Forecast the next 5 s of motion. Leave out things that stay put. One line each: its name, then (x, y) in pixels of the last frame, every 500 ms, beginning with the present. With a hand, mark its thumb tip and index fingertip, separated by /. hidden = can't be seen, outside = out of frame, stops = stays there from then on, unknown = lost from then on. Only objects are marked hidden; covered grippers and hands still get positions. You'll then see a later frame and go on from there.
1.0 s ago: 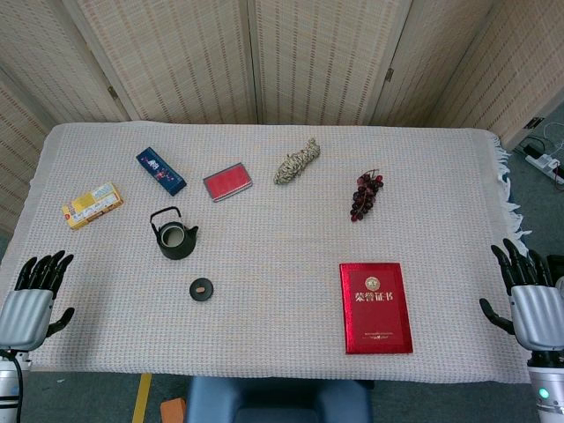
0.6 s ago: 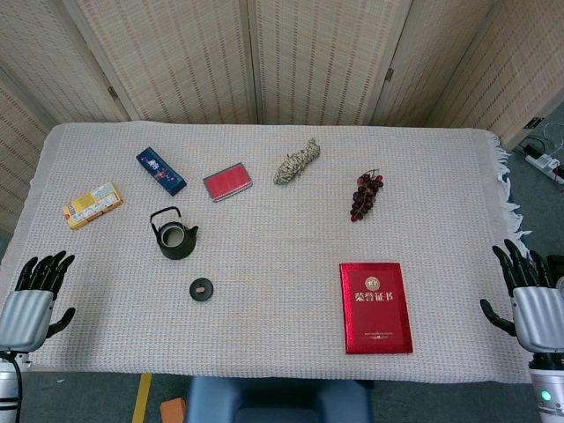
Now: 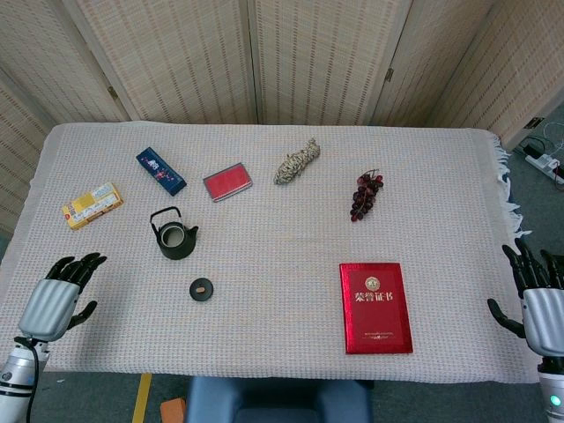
round black teapot lid: (201, 289) (201, 289) (201, 289) (201, 289) (201, 289) (201, 289) (199, 292) (191, 277) (177, 249) (173, 238) (173, 235)
left robot hand: (95, 302)/(106, 257) (141, 301)/(165, 271) (170, 298)/(197, 271) (185, 298)/(207, 282) (195, 291)/(211, 272) (198, 292)/(212, 277) (196, 295)/(212, 281) (186, 283)/(202, 264) (171, 257)/(187, 241) (165, 247)/(180, 231) (163, 247)/(179, 228)
right robot hand: (490, 300)/(504, 246) (491, 300)/(506, 245) (492, 299)/(507, 244) (493, 300)/(510, 246) (495, 302)/(513, 249) (497, 303)/(515, 249) (498, 305)/(517, 251) (497, 304)/(516, 250) (498, 304)/(518, 250) (500, 305)/(519, 251) (501, 306)/(523, 252)

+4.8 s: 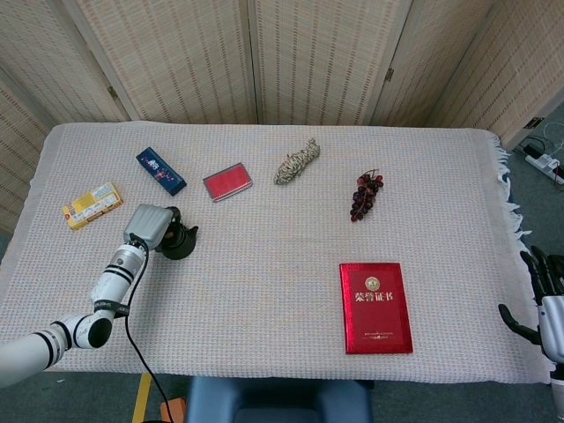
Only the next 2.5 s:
left robot hand: (163, 246)/(179, 229) (162, 248)/(178, 227) (161, 255)/(183, 220) (159, 256)/(177, 220) (159, 261)/(175, 230) (159, 263)/(175, 234)

